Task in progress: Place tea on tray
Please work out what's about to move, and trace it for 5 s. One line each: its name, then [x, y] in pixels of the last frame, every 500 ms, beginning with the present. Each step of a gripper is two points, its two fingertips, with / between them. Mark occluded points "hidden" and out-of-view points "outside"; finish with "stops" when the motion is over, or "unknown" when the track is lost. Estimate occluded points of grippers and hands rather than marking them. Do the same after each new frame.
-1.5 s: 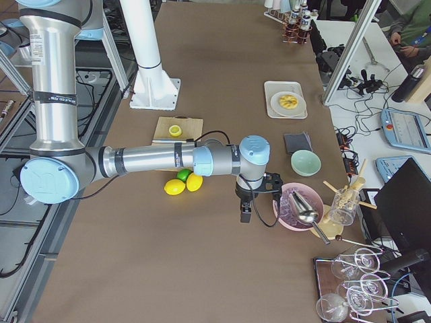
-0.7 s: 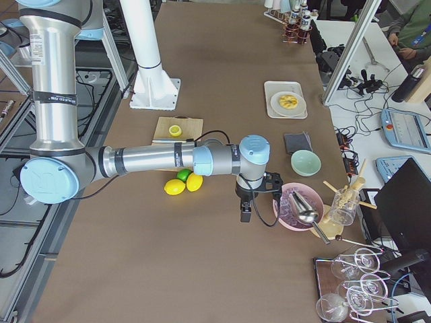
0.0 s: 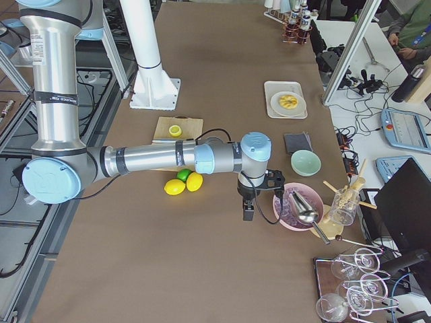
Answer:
robot's left gripper: outside outside outside outside outside outside outside outside/[291, 5] [293, 4]/[295, 10] stops
robot's right gripper: [246, 199]/[247, 220] [247, 198]/[250, 219] [247, 195]/[251, 215] [244, 195]/[249, 215] [245, 191]/[252, 211] [258, 172]/[265, 191] [267, 162]/[273, 181] [268, 160]/[273, 179] [269, 159]/[274, 177] [270, 157]/[276, 175] [271, 155]/[277, 174]

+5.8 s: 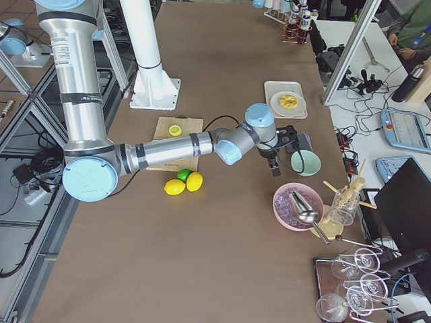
dark tea bottle with white cap: [292, 24] [292, 22] [293, 21] [292, 19] [288, 10] [283, 1] [276, 20] [269, 41] [255, 59] [240, 78] [236, 83]
robot's left gripper: [299, 5]/[301, 8] [299, 6]/[300, 9] [298, 7]/[300, 10] [301, 2]/[302, 4] outside outside [280, 4]/[280, 6] [275, 30]/[273, 31] [257, 56]/[255, 59] [247, 66]/[245, 69] [242, 70]/[239, 73]
robot's right gripper: [271, 156]/[277, 174] [271, 156]/[277, 174] [271, 157]/[277, 175] [271, 157]/[277, 175] [270, 157]/[276, 176] [270, 157]/[276, 175] [268, 150]/[275, 167] [268, 122]/[278, 137] [265, 98]/[276, 111] [263, 93]/[275, 106] [263, 93]/[275, 106]

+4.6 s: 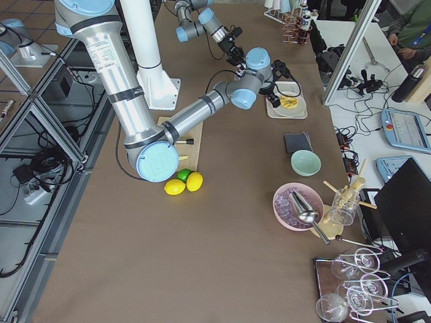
robot's left gripper: [246, 68]/[243, 71] [242, 70]/[239, 73] [243, 63]/[235, 70] [250, 44]/[244, 49] [254, 13]/[250, 16] [246, 4]/[242, 10] [244, 3]/[241, 9] [243, 3]/[239, 8] stops
robot's right gripper: [263, 93]/[275, 106] [263, 93]/[274, 106] [263, 93]/[274, 106] [259, 79]/[269, 93] [245, 63]/[254, 76] [230, 54]/[237, 66] [232, 61]/[239, 71] [234, 63]/[240, 73] [233, 64]/[239, 72] [235, 65]/[239, 72] [236, 65]/[240, 72]

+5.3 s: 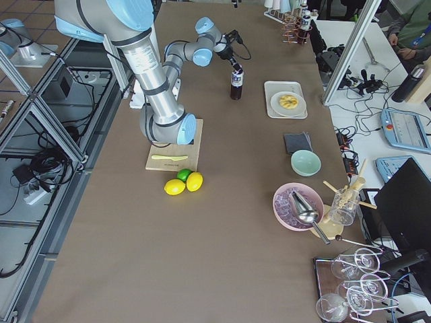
dark tea bottle with white cap: [236, 83] [236, 83] [241, 79] [248, 73] [260, 70] [276, 68] [283, 71] stops
robot's left gripper: [240, 3]/[236, 8] [241, 3]/[237, 8] [241, 3]/[237, 8] [241, 3]/[237, 8] [238, 2]/[234, 7] outside/[232, 4] outside/[231, 4] outside/[230, 4] stops
robot's right gripper: [237, 65]/[241, 72] [239, 65]/[243, 70] [239, 66]/[241, 69] [247, 58]/[249, 61] [271, 46]/[273, 49] [287, 50]/[289, 53] [292, 56]/[293, 59] [290, 58]/[292, 61] [289, 57]/[292, 62] [292, 51]/[297, 61] [296, 59]/[300, 70]

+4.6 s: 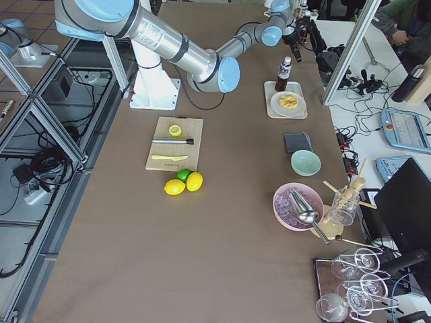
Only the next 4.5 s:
robot's left gripper: outside/[230, 3] outside/[227, 3] outside outside outside outside stops
robot's right gripper: [294, 51]/[299, 61] [295, 63]/[300, 74] [286, 97]/[293, 110] [256, 159]/[265, 176] [235, 199]/[243, 220] [231, 199]/[237, 221] [233, 198]/[239, 221] [236, 198]/[242, 221] [236, 203]/[243, 225] [236, 204]/[242, 226]

